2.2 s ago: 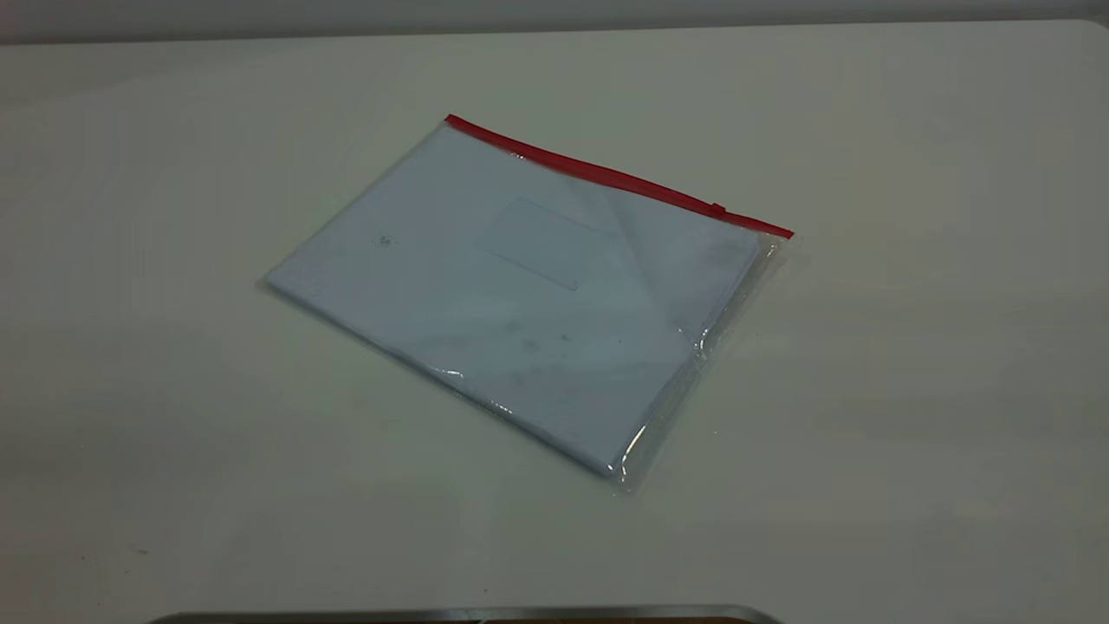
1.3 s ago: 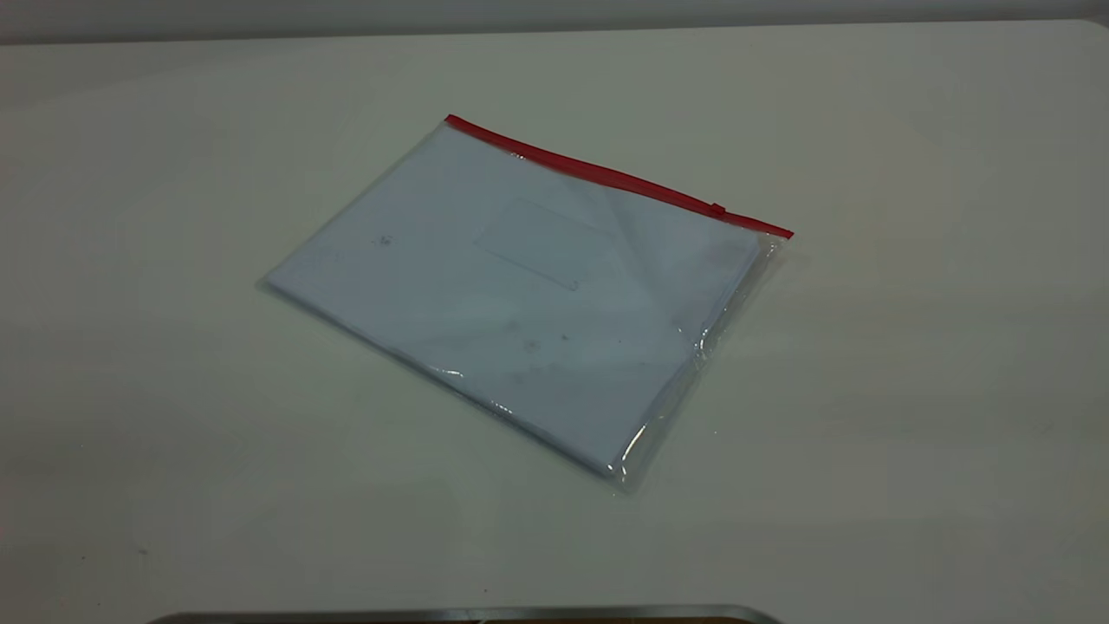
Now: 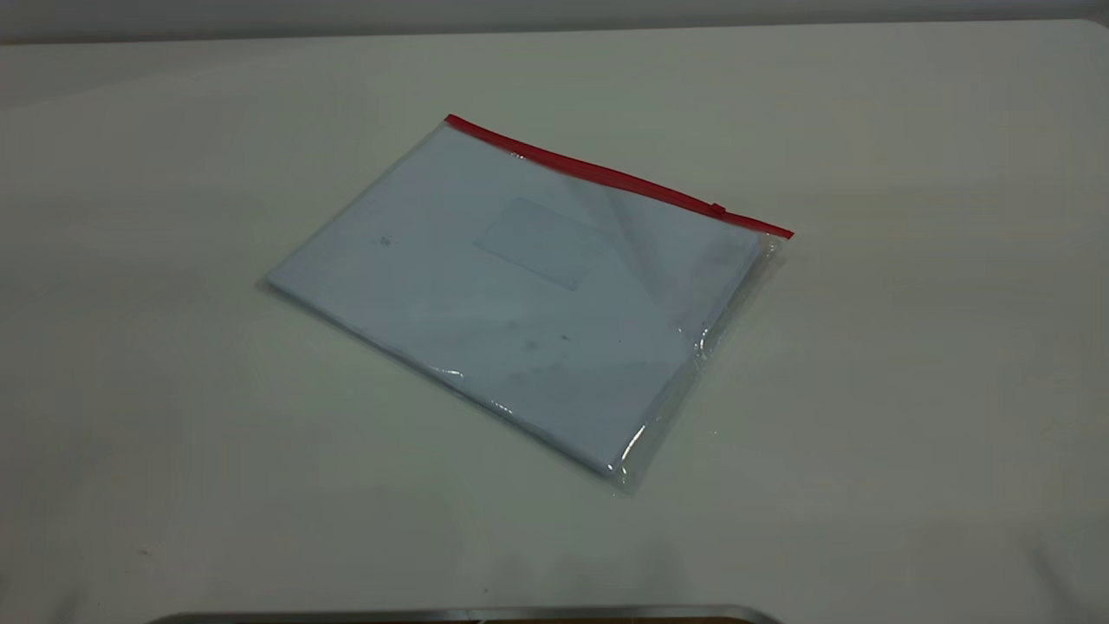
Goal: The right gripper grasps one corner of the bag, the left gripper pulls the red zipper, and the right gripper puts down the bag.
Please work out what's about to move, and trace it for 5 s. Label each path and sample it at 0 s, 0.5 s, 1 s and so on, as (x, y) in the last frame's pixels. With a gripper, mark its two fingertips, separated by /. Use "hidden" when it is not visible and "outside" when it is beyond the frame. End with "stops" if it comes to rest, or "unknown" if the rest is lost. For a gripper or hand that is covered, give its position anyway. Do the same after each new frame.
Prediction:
clear document bag with red zipper: (529, 288) (529, 288) (529, 288) (529, 288) (529, 288) (529, 287) (530, 279) (531, 269) (525, 255) (518, 236) (518, 237)
robot's left gripper: outside outside outside outside outside outside outside outside outside (624, 22)/(644, 27) (628, 50)/(648, 55)
robot's right gripper: outside (1107, 107)/outside (893, 208)/(943, 226) (818, 212)/(849, 239) (753, 226)/(786, 249) (718, 237)/(750, 258) (713, 236)/(714, 237) (735, 161)/(737, 161) (682, 115)/(683, 114) (678, 98)/(679, 98) (676, 100)/(677, 100)

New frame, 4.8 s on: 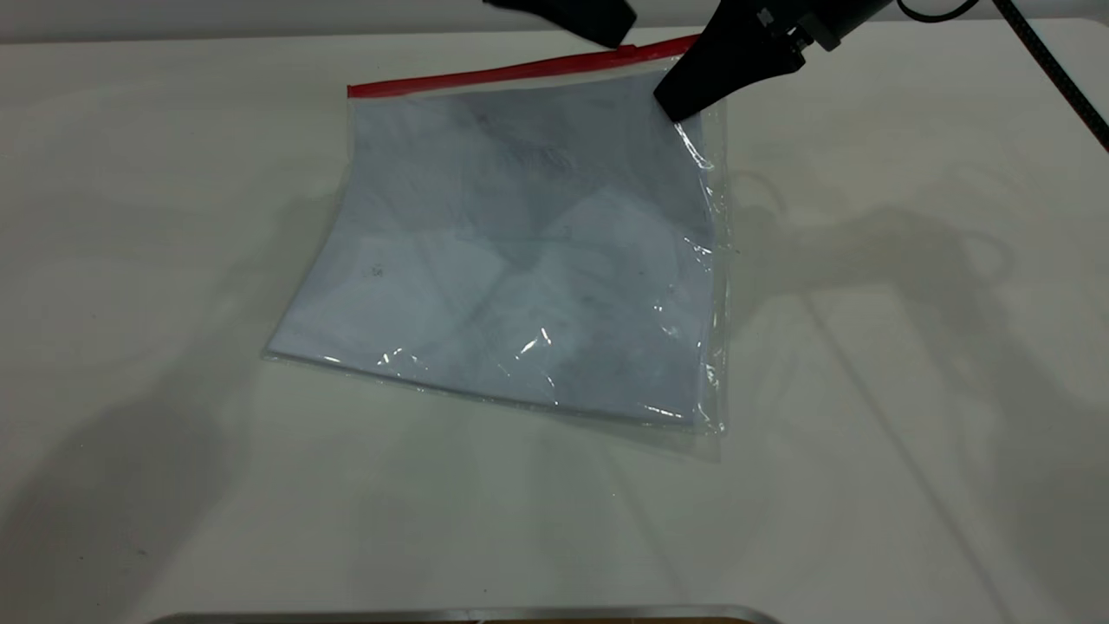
clear document bag with red zipper: (518, 237) (518, 237) (518, 237) (515, 238) (503, 242) (498, 236) (503, 230) (545, 217) (587, 181) (595, 163) (603, 158)
robot's left gripper: (625, 41)/(646, 48) (633, 46)/(653, 49) (638, 47)/(650, 49) (635, 46)/(652, 49) (633, 53)/(649, 56) (631, 59)/(641, 62) (633, 57)/(635, 58) (619, 32)/(623, 33) (523, 36)/(526, 38) (417, 42)/(420, 42) (362, 70)/(366, 70)
robot's right gripper: (676, 100)/(677, 99) (676, 100)/(677, 100) (676, 101)/(677, 100) (676, 101)/(676, 100) (660, 101)/(661, 100) (657, 96)/(658, 96) (658, 91)/(659, 90) (704, 38)/(705, 38) (760, 1)/(760, 1) outside outside

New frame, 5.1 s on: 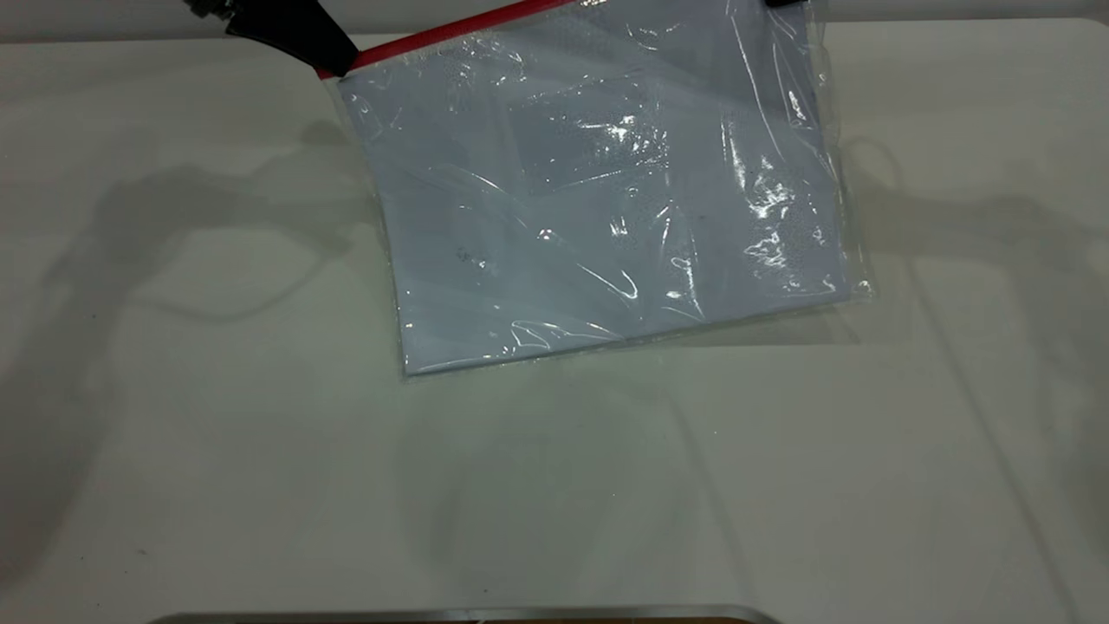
clear document bag with red zipper: (605, 158) (658, 169) (605, 250) stops
robot's left gripper: (360, 72)/(364, 72) outside outside outside outside outside outside outside outside stops
robot's right gripper: outside (791, 3)/(793, 3) (772, 149)/(786, 146) outside outside outside outside outside outside stops

